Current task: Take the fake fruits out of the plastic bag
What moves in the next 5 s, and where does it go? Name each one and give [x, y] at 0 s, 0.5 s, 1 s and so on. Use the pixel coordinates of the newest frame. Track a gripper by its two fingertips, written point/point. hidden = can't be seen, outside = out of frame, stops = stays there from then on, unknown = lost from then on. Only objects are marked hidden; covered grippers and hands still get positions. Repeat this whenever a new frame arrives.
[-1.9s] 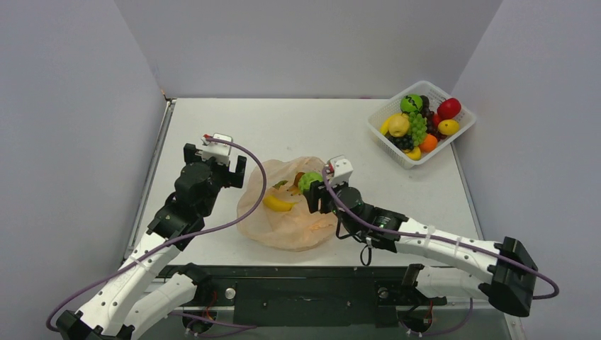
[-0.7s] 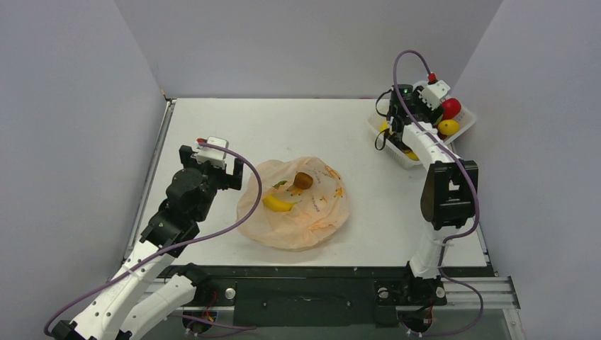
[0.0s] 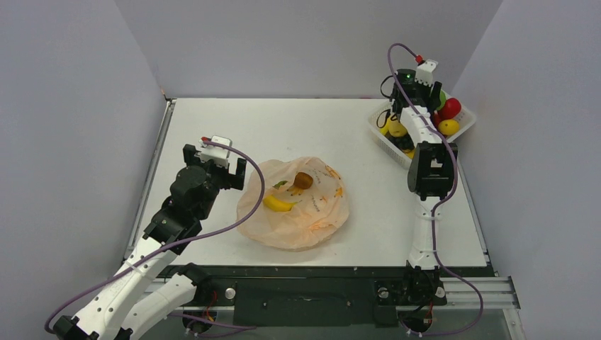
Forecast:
pale orange plastic bag: [292, 204] [292, 204] [292, 204] [292, 204] [285, 206] [281, 207] stops
robot's left gripper: [210, 154]/[241, 162] [210, 154]/[241, 162] [208, 153]/[240, 161] [209, 153]/[241, 161] [207, 153]/[239, 161] [207, 154]/[238, 161] [204, 144]/[237, 151] [200, 162]/[232, 168] stops
robot's right gripper: [426, 98]/[437, 102] [417, 96]/[439, 103] [403, 94]/[424, 109] [346, 138]/[367, 147] [298, 188]/[315, 183] [300, 192]/[322, 182] [286, 212]/[303, 199] [264, 216]/[278, 204] [261, 212]/[275, 200] [263, 210]/[274, 201] [264, 205]/[270, 200]

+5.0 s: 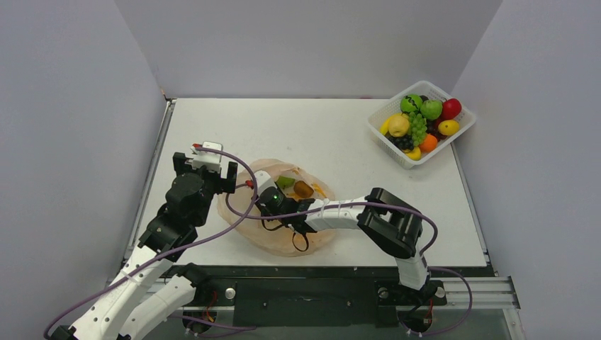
yellow banana: hidden hidden [275, 212] hidden hidden hidden [284, 209] [290, 222] [288, 220] [290, 189] [384, 127]
robot's right gripper: [264, 206]/[270, 200] [267, 205]/[273, 200] [262, 203]/[273, 194] [259, 204]/[270, 196] [262, 205]/[269, 199] [265, 202]/[269, 199] [270, 201]/[275, 197] [277, 217]/[281, 214] [284, 225]/[286, 222] [290, 184]/[292, 181] [376, 117]/[381, 119]

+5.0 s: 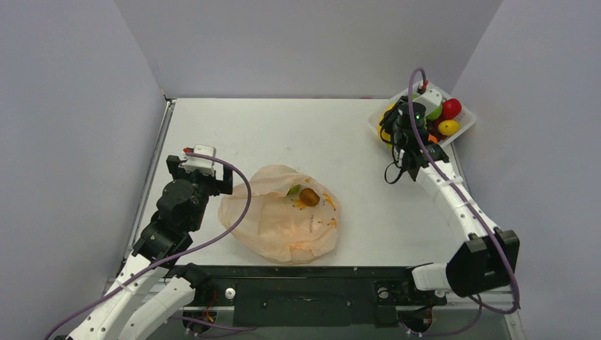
yellow banana: [387, 126] [392, 122] hidden [435, 127] stops
robot's right gripper: [386, 114]/[391, 117] [425, 105]/[429, 108] [437, 114]/[440, 118] [425, 113]/[437, 128] [402, 113]/[420, 127] [329, 145]/[349, 145] [303, 206]/[319, 194] [290, 217]/[304, 205] [296, 204]/[311, 193] [301, 198]/[318, 188] [299, 199]/[314, 190]

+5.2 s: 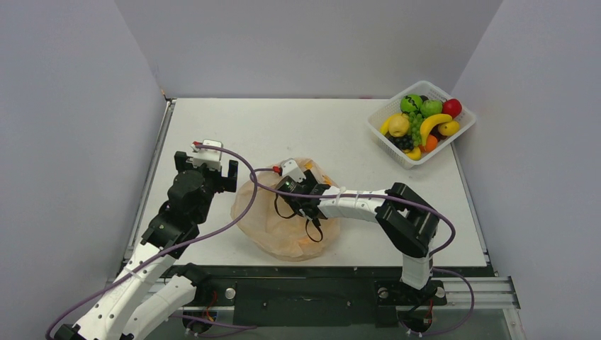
brown kiwi: hidden hidden hidden hidden hidden hidden [318, 139] [341, 98] [362, 89] hidden hidden
robot's left gripper: [199, 160]/[231, 165] [200, 160]/[231, 165] [200, 160]/[232, 165] [197, 157]/[229, 163] [193, 175]/[225, 179] [194, 175]/[226, 179] [194, 175]/[226, 179] [194, 175]/[226, 179] [194, 175]/[226, 179] stops
robot's right gripper: [299, 199]/[312, 192] [299, 197]/[312, 189] [300, 197]/[308, 191] [298, 196]/[306, 191] [294, 200]/[303, 195] [288, 196]/[296, 189] [314, 147]/[324, 144] [326, 97]/[337, 98] [368, 96]/[378, 100] [406, 113]/[414, 118] [412, 108]/[421, 112]

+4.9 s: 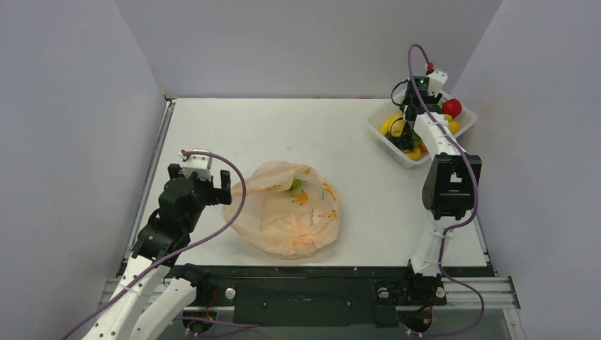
pale orange plastic bag: [282, 209] [282, 209] [282, 209] [282, 209] [282, 209] [284, 209] [290, 207] [293, 203] [294, 196] [295, 186] [294, 183]
robot's left gripper: [199, 176]/[229, 180] [200, 176]/[230, 180] [198, 176]/[228, 179] [198, 176]/[228, 179] [212, 177]/[241, 183] [242, 187]/[260, 195] [258, 181]/[258, 181] stops
robot's right gripper: [413, 107]/[421, 111] [403, 110]/[421, 118] [378, 99]/[398, 106] [304, 146]/[325, 144] [290, 193]/[310, 184] [287, 205]/[305, 197] [285, 198]/[301, 193] [278, 182]/[297, 180] [274, 175]/[294, 175] [262, 166]/[281, 166] [266, 166]/[283, 165]

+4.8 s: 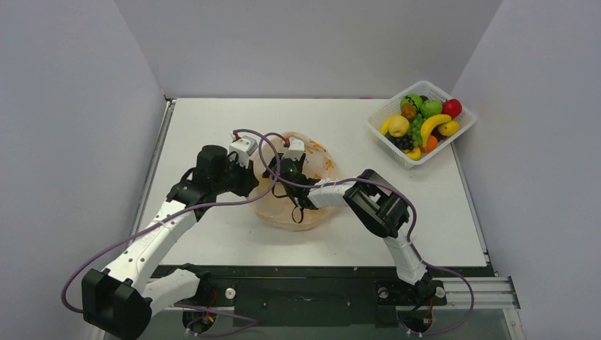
lime-green round fruit: hidden [273, 172] [282, 175] [317, 130] hidden hidden [379, 118] hidden hidden [379, 118] [379, 118]
pale orange plastic bag: [297, 182] [289, 184] [275, 184] [265, 183] stops
robot's left gripper: [258, 182]/[258, 182] [247, 180]/[248, 180] [230, 175]/[231, 175] [213, 170]/[231, 172] [199, 169]/[226, 171] [200, 168]/[226, 170] [201, 169]/[227, 171] [201, 169]/[228, 171] [201, 169]/[228, 171] [190, 148]/[221, 151] [160, 137]/[191, 143]
robot's right gripper: [266, 163]/[283, 164] [268, 173]/[285, 171] [278, 179]/[295, 174] [324, 119]/[345, 121] [371, 98]/[388, 104] [376, 112]/[393, 117] [375, 114]/[395, 118] [372, 113]/[393, 116] [364, 115]/[386, 117] [366, 121]/[395, 123] [461, 142]/[487, 154]

